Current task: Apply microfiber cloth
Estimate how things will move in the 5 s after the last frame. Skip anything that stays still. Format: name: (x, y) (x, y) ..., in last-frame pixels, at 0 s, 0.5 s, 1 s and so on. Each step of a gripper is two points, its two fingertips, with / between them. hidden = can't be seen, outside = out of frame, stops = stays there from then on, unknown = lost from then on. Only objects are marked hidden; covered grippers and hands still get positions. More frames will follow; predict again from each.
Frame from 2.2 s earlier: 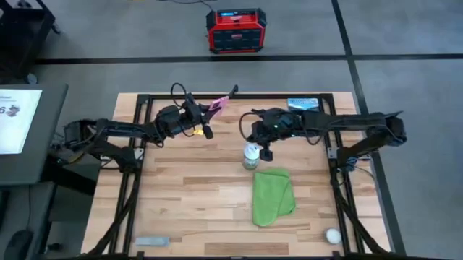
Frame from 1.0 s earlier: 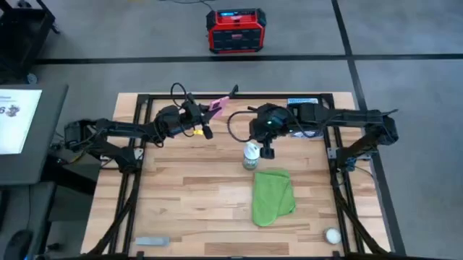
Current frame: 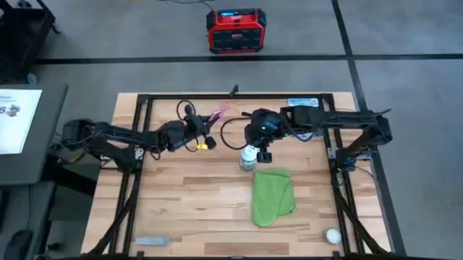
pink smartphone: (217, 115) (201, 118) (200, 119) (199, 120) (199, 120) (199, 121) (200, 122) (200, 122) (200, 122) (201, 126) (204, 131)
left gripper: (216, 114)/(219, 118) (201, 117)/(205, 119) (200, 118)/(204, 120) (199, 118)/(203, 120) (199, 118)/(203, 121) (200, 119)/(203, 121) (200, 120)/(204, 122) (200, 121)/(204, 123) (200, 121)/(204, 123) (202, 124)/(205, 126) (204, 131)/(207, 134)

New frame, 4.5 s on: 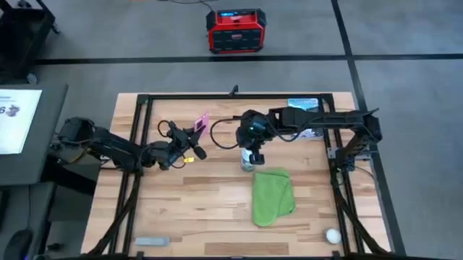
pink smartphone: (201, 126) (204, 131) (206, 137) (206, 142) (206, 145) (207, 148) (208, 150) (208, 151) stops
left gripper: (202, 124)/(205, 126) (204, 131)/(207, 134) (206, 137)/(209, 140) (206, 140)/(210, 143) (207, 143)/(210, 146) (208, 146)/(211, 149) (209, 148)/(212, 152) (210, 150)/(212, 153) (210, 151)/(213, 155) stops
right gripper: (246, 144)/(247, 149) (246, 144)/(247, 149) (247, 143)/(248, 149) (255, 139)/(256, 145) (266, 139)/(267, 146) (282, 148)/(283, 154) (293, 157)/(293, 162) (284, 167)/(284, 172) (276, 176)/(276, 182) (273, 181)/(274, 183) (269, 186)/(270, 188)

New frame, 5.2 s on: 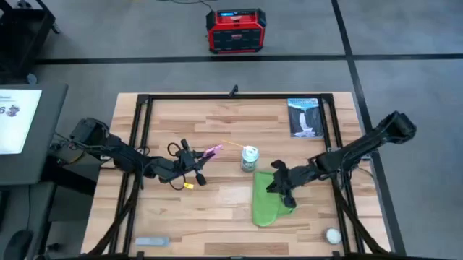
pink smartphone: (211, 152) (211, 152) (211, 152) (212, 152) (212, 152) (215, 159) (216, 162) (216, 159) stops
green microfiber cloth: (272, 196) (272, 196) (269, 195) (263, 194) (256, 196) (239, 196) (227, 183) (222, 177) (223, 177) (221, 176) (220, 174)
left gripper: (213, 151)/(215, 155) (213, 151)/(215, 155) (213, 151)/(215, 155) (213, 151)/(216, 155) (213, 151)/(216, 155) (219, 156)/(221, 160) (221, 160)/(223, 165) (220, 158)/(222, 162) stops
right gripper: (266, 188)/(268, 191) (268, 195)/(270, 201) (267, 195)/(268, 200) (260, 192)/(262, 195) (255, 192)/(256, 194) (242, 189)/(242, 192) (230, 176)/(230, 179) (224, 164)/(224, 167) (224, 166)/(224, 169) (223, 164)/(223, 167) (222, 162)/(222, 165)

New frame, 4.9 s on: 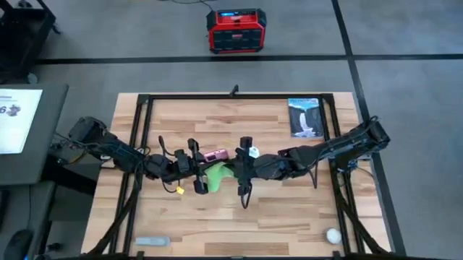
green microfiber cloth: (219, 175) (222, 173) (228, 160) (229, 161) (228, 160) (229, 161) (232, 164) (234, 166) (231, 168) (227, 170) (225, 172)
right gripper: (221, 162)/(221, 165) (225, 160)/(225, 163) (231, 149)/(231, 152) (235, 158)/(234, 161) (232, 158)/(232, 162) (231, 157)/(231, 160) (235, 158)/(235, 161) (237, 159)/(237, 162) (232, 158)/(232, 161) (227, 158)/(227, 161) (224, 157)/(224, 160)

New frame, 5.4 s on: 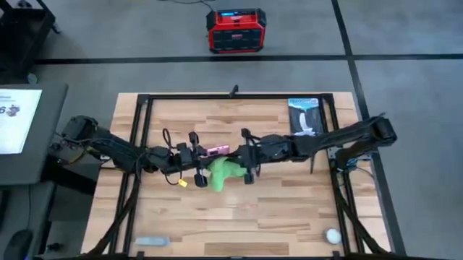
pink smartphone: (216, 152) (219, 152) (213, 154) (207, 155) (204, 155) (202, 154) (201, 154) (196, 153) (192, 154) stops
green microfiber cloth: (226, 172) (237, 163) (256, 164) (274, 164) (280, 171) (277, 182) (274, 193) (273, 195) (271, 193) (267, 188) (265, 190)
left gripper: (221, 152)/(222, 156) (221, 152)/(224, 156) (215, 153)/(217, 157) (208, 153)/(210, 158) (205, 153)/(206, 158) (203, 153)/(205, 157) (202, 152)/(204, 156) (199, 151)/(200, 156) (195, 152)/(196, 156) stops
right gripper: (226, 156)/(226, 159) (236, 148)/(236, 151) (257, 152)/(257, 155) (277, 155)/(277, 158) (283, 163)/(283, 166) (280, 174)/(280, 177) (276, 186)/(276, 188) (273, 187)/(273, 190) (271, 184)/(271, 187) (266, 177)/(267, 182) (255, 178)/(259, 189)

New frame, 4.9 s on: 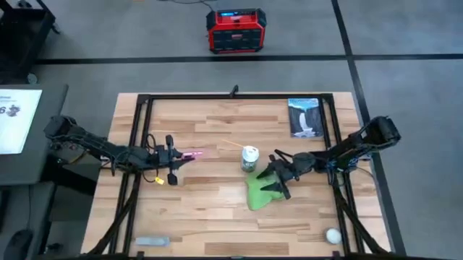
pink smartphone: (190, 155) (190, 159) (195, 167) (199, 166) (205, 171) (211, 176) (216, 178) stops
left gripper: (194, 154)/(195, 158) (194, 157)/(195, 162) (198, 166)/(199, 170) (202, 165)/(203, 168) (208, 169)/(208, 173) (215, 173)/(214, 177) (218, 173)/(218, 181) (217, 172)/(216, 182) (212, 170)/(211, 182) (207, 168)/(206, 180) (203, 166)/(201, 179)
right gripper: (256, 178)/(260, 189) (250, 177)/(254, 190) (247, 178)/(252, 191) (247, 178)/(252, 191) (247, 178)/(252, 191) (247, 179)/(252, 192) (248, 180)/(252, 193) (249, 181)/(252, 192) (245, 183)/(247, 191) (237, 184)/(238, 190) (231, 186)/(231, 189)

